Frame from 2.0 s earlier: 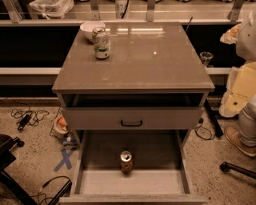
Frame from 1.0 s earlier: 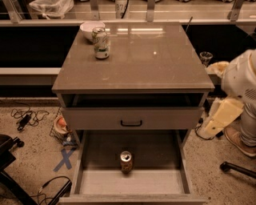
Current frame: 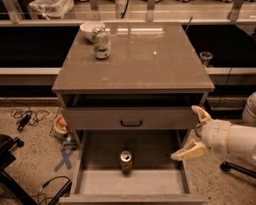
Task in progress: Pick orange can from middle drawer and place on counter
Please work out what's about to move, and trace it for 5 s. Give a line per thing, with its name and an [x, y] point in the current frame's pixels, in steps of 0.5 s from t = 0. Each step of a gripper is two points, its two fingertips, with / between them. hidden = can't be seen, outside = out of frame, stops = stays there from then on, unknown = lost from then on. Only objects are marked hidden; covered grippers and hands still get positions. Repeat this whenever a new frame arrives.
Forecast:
robot gripper: [172, 157]/[192, 107] [170, 157]/[189, 108] [163, 162]/[180, 114] [152, 170]/[165, 125] [143, 175]/[152, 132] [136, 178]/[142, 137] [128, 179]/[133, 140] [123, 177]/[126, 144] [118, 169]/[120, 151] stops

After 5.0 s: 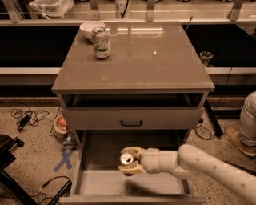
orange can: [128, 164] [136, 148] [144, 132] [150, 119] [152, 111] [158, 84] [159, 66] [160, 56] [158, 49] [156, 41] [156, 42]
robot gripper: [119, 168]/[121, 151] [126, 149]/[130, 133] [133, 131]/[139, 114] [137, 115]/[145, 100] [138, 107]/[146, 92] [146, 78]/[153, 66] [148, 59]/[153, 49] [146, 51]/[150, 43] [145, 42]/[149, 35] [144, 34]/[150, 28] [146, 33]/[152, 28]

